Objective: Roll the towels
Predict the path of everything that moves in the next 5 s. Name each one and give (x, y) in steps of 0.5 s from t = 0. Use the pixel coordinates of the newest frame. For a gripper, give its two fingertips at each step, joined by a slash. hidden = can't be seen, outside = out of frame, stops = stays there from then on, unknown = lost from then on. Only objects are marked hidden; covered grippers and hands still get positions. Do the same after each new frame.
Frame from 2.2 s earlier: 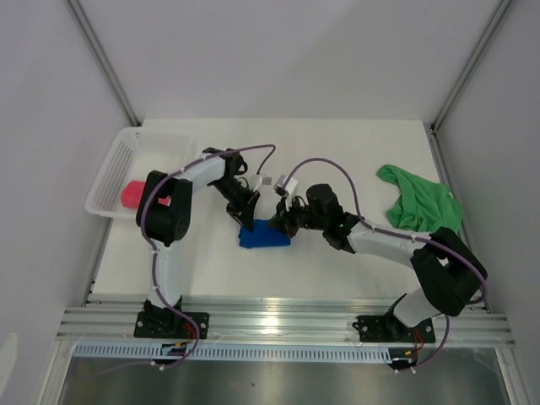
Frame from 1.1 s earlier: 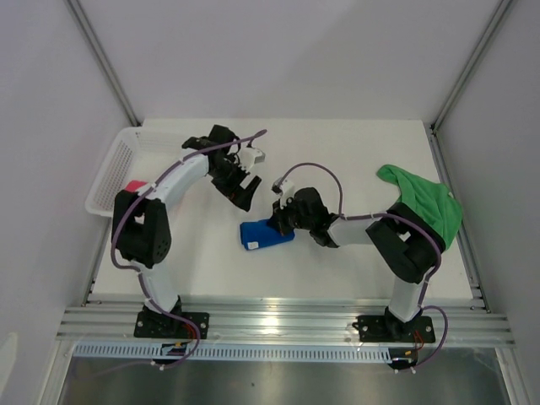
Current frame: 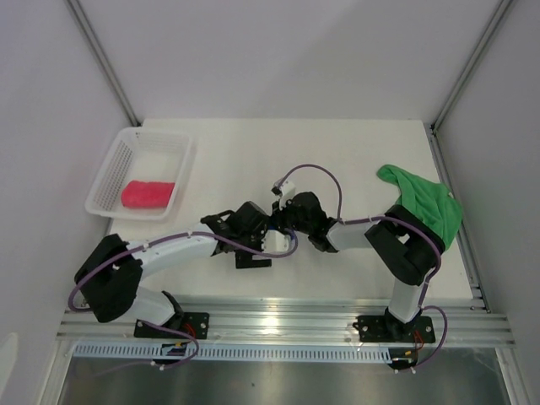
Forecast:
rolled blue towel: (267, 234) (267, 234) (267, 234) (270, 234) hidden hidden hidden hidden (264, 193) (205, 145) (160, 142)
robot's left gripper: (251, 231)/(252, 259) (261, 216)/(264, 244) (260, 219)/(263, 246) (256, 228)/(258, 255) (257, 221)/(259, 248) (262, 229)/(261, 240) (261, 229)/(260, 236) (261, 218)/(261, 225) (255, 196)/(255, 203) (192, 143)/(195, 150) (143, 146)/(146, 153)
robot's right gripper: (268, 220)/(268, 220) (268, 220)/(268, 220) (271, 220)/(271, 220) (271, 220)/(271, 220) (270, 220)/(270, 220) (271, 219)/(271, 219) (287, 200)/(295, 195) (307, 204)/(320, 189) (311, 203)/(323, 188) (307, 206)/(320, 191) (296, 214)/(308, 199)

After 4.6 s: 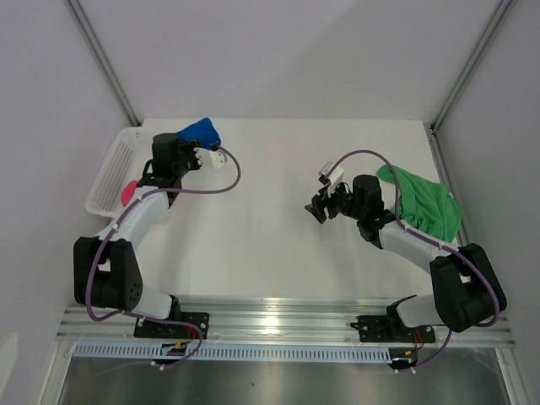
rolled blue towel: (195, 138) (153, 143) (151, 159) (149, 170) (148, 171) stops
robot's left gripper: (184, 142)/(186, 149) (141, 148)/(144, 154) (145, 168)/(146, 175) (143, 173)/(143, 180) (143, 174)/(143, 181) (142, 174)/(141, 180) (141, 173)/(141, 180) (140, 172)/(140, 180) (140, 171)/(139, 181) (139, 165)/(138, 183) (139, 163)/(139, 181)
robot's right gripper: (305, 206)/(318, 192) (295, 213)/(307, 199) (288, 214)/(300, 199) (284, 216)/(296, 202) (281, 214)/(294, 201) (282, 216)/(295, 203) stops

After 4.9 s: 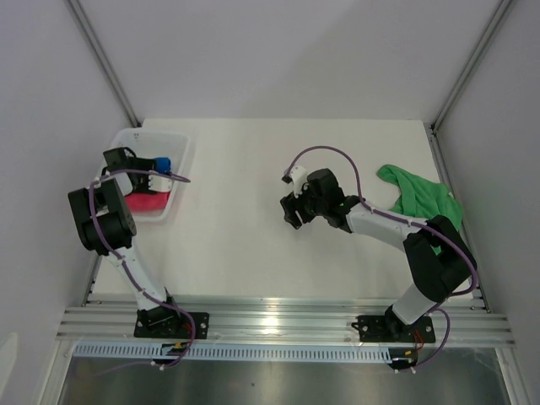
rolled blue towel: (145, 169) (145, 169) (145, 169) (145, 169) (145, 171) (145, 171) (146, 172) (146, 173) (148, 176) stops
robot's left gripper: (139, 163)/(139, 181) (139, 163)/(139, 181) (135, 161)/(135, 180) (133, 160)/(134, 180) (134, 157)/(140, 178) (130, 136)/(139, 140) (142, 160)/(150, 164) (148, 158)/(158, 161) (155, 169)/(163, 172) (156, 168)/(165, 172) (158, 160)/(168, 164)
robot's right gripper: (285, 219)/(298, 206) (286, 221)/(300, 208) (287, 221)/(300, 209) (286, 221)/(299, 209) (288, 215)/(303, 203) (316, 181)/(333, 177) (320, 190)/(337, 185) stops

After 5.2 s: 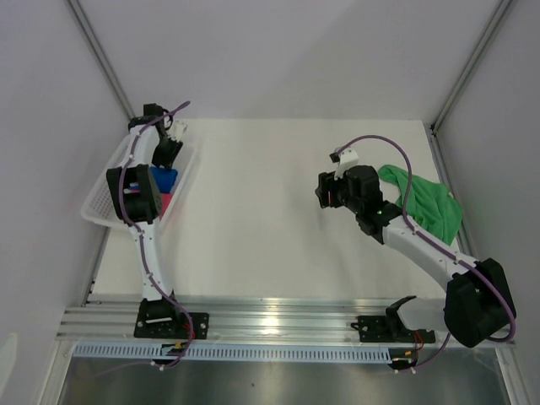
rolled blue towel: (151, 179) (151, 181) (151, 181) (151, 181) (145, 180) (140, 179) stops
green towel: (424, 202) (424, 202) (424, 202) (424, 202) (424, 202) (424, 207) (422, 212) (411, 212) (367, 204) (283, 160) (268, 191)
robot's left gripper: (161, 168)/(171, 172) (161, 171)/(168, 174) (149, 149)/(161, 153) (209, 181)/(214, 184) (196, 186)/(200, 188) (189, 167)/(194, 169) (199, 138)/(222, 149) (187, 134)/(213, 146) (189, 135)/(214, 148) (187, 116)/(214, 130) (224, 151)/(240, 168)
robot's right gripper: (316, 191)/(333, 185) (316, 191)/(333, 185) (333, 175)/(353, 173) (333, 183)/(353, 181) (338, 189)/(357, 188) (342, 189)/(362, 188) (381, 193)/(404, 197) (395, 209)/(398, 210) (309, 170)/(309, 170) (299, 83)/(299, 83) (306, 199)/(306, 199)

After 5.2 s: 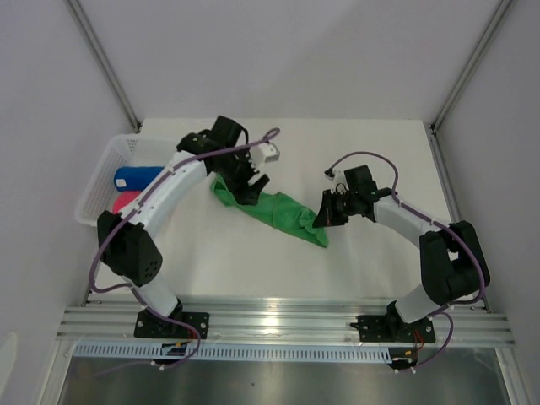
robot's left gripper: (247, 184)/(257, 203) (281, 213)/(282, 236) (285, 222)/(279, 239) (280, 216)/(275, 228) (281, 211)/(280, 213) (278, 215)/(271, 230) (281, 213)/(275, 225) (279, 217)/(275, 223) (280, 217)/(273, 229) (280, 216)/(276, 228) (278, 220)/(277, 223)
robot's right gripper: (313, 225)/(313, 225) (324, 225)/(324, 225) (325, 222)/(325, 222) (327, 220)/(327, 220) stops

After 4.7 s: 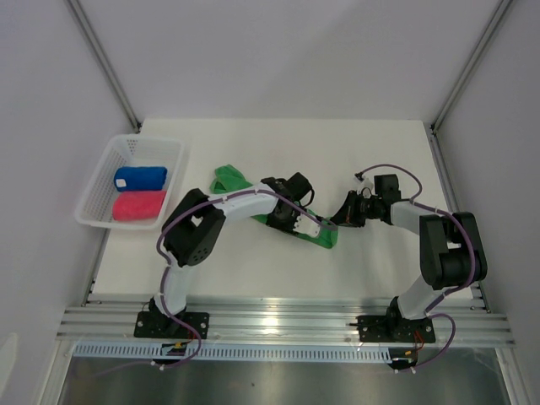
green towel: (272, 207) (272, 208) (278, 200) (284, 192) (283, 137) (287, 159) (290, 134) (287, 98) (281, 150) (270, 201) (269, 204)
robot's left gripper: (280, 217)/(276, 227) (278, 219)/(276, 225) (277, 217)/(277, 219) (277, 182)/(277, 182) (244, 89)/(244, 89) (231, 92)/(231, 92) (240, 65)/(240, 65) (242, 30)/(242, 30) (235, 156)/(235, 156) (218, 264)/(218, 264) (220, 263)/(220, 263)
robot's right gripper: (330, 222)/(330, 222) (329, 222)/(329, 222) (330, 222)/(330, 222) (338, 200)/(338, 200) (346, 93)/(346, 93) (348, 96)/(348, 96) (334, 56)/(334, 56) (346, 19)/(346, 19) (316, 177)/(316, 177) (298, 255)/(298, 255) (302, 254)/(302, 254)

